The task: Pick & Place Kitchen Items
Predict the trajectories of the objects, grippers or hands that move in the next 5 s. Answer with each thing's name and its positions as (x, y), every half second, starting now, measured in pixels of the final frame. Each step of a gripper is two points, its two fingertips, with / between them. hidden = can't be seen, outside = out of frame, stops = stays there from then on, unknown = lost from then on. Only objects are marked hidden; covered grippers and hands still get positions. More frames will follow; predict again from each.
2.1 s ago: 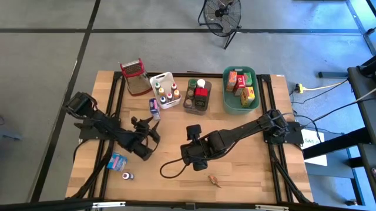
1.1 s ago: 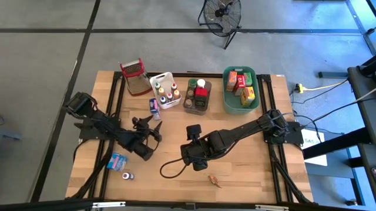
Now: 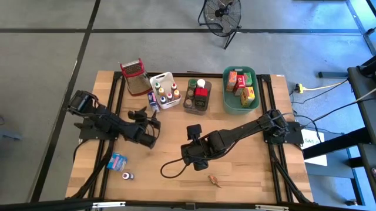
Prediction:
robot's left gripper: (148, 107)/(157, 110) (149, 111)/(158, 116) (149, 123)/(152, 133) (139, 126)/(138, 137) (136, 123)/(135, 135) (136, 120)/(136, 132) (136, 121)/(136, 133) (136, 122)/(136, 134) stops
robot's right gripper: (191, 152)/(188, 140) (188, 149)/(187, 136) (160, 124)/(162, 111) (144, 106)/(147, 96) (144, 100)/(148, 90) (147, 101)/(152, 91) (147, 102)/(152, 93) (147, 102)/(153, 93) (148, 104)/(153, 94) (150, 104)/(154, 95) (153, 100)/(154, 97)

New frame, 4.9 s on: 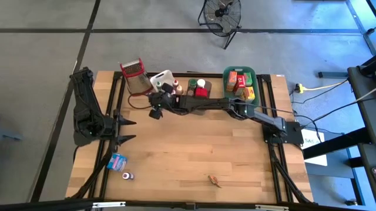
robot's left gripper: (137, 124)/(137, 136) (137, 125)/(137, 136) (137, 126)/(136, 138) (137, 127)/(136, 139) (137, 126)/(137, 138) (136, 119)/(137, 130) (135, 117)/(137, 128) (135, 116)/(137, 127) stops
robot's right gripper: (153, 100)/(154, 96) (149, 107)/(150, 105) (175, 106)/(177, 104) (205, 102)/(207, 100) (234, 94)/(236, 93) (239, 90)/(241, 89) (240, 85)/(243, 84) (238, 87)/(240, 86) (241, 88)/(243, 87) (240, 89)/(243, 87) (237, 90)/(245, 86)

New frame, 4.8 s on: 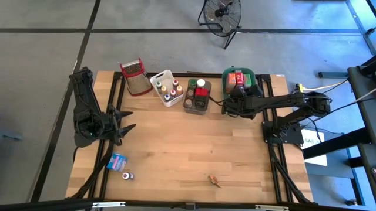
robot's left gripper: (134, 113)/(136, 125) (134, 114)/(136, 125) (134, 114)/(137, 125) (134, 115)/(137, 126) (135, 115)/(137, 127) (135, 118)/(137, 129) (136, 120)/(138, 131) (137, 123)/(140, 135) stops
robot's right gripper: (239, 90)/(244, 87) (234, 87)/(244, 82) (222, 108)/(228, 97) (223, 158)/(222, 145) (217, 186)/(217, 172) (215, 186)/(220, 174) (213, 185)/(220, 173) (212, 186)/(219, 174) (214, 183)/(219, 173) (216, 177)/(216, 177) (206, 149)/(206, 149)

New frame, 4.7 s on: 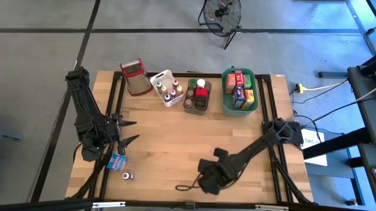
robot's left gripper: (138, 123)/(140, 135) (137, 122)/(140, 134) (139, 127)/(140, 139) (140, 130)/(140, 143) (140, 132)/(140, 144) (140, 132)/(140, 145) (140, 134)/(140, 146) (140, 135)/(139, 147) stops
robot's right gripper: (212, 172)/(212, 172) (198, 127)/(198, 127) (198, 101)/(198, 101) (197, 101)/(197, 101) (198, 102)/(198, 102) (200, 99)/(200, 99) (201, 102)/(201, 102) (195, 99)/(195, 98) (204, 102)/(204, 101) (202, 106)/(203, 103) (202, 107)/(205, 98)

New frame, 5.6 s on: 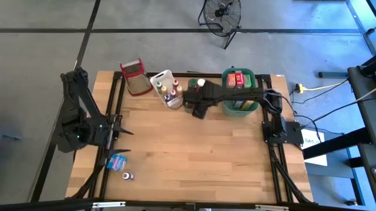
light blue box: (117, 162) (117, 162) (117, 162) (117, 162) (117, 162) (117, 162) (117, 162) (118, 157) (123, 148) (147, 127) (168, 128)
robot's left gripper: (134, 135)/(131, 150) (124, 131)/(126, 144) (114, 144)/(121, 153) (105, 154)/(114, 162) (107, 157)/(116, 165) (110, 160)/(119, 167) (109, 161)/(115, 166) (111, 161)/(113, 163) (117, 149)/(119, 151) (137, 128)/(138, 131) (158, 127)/(158, 129)
robot's right gripper: (201, 104)/(205, 93) (199, 122)/(202, 110) (194, 126)/(198, 114) (186, 136)/(189, 123) (182, 150)/(185, 137) (181, 153)/(184, 140) (184, 153)/(187, 140) (183, 152)/(185, 139) (178, 152)/(179, 139) (178, 145)/(179, 132) (177, 135)/(179, 123)

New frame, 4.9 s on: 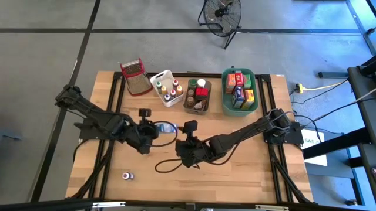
light blue box: (167, 128) (170, 129) (172, 129) (172, 129) (172, 128) (189, 116) (210, 101) (232, 87) stops
robot's left gripper: (157, 127)/(157, 130) (162, 127)/(162, 130) (164, 128)/(164, 131) (164, 128)/(164, 131) (165, 126)/(164, 133) (162, 124)/(161, 132) (154, 118)/(153, 126) (151, 117)/(151, 125) (150, 116)/(150, 124) stops
robot's right gripper: (176, 140)/(177, 128) (176, 135)/(178, 124) (171, 134)/(172, 121) (170, 131)/(171, 126) (171, 131)/(171, 127) (185, 116)/(186, 113) (208, 106)/(210, 103) (232, 93)/(236, 91) (227, 89)/(232, 87) (227, 90)/(232, 89) (232, 90)/(237, 90)

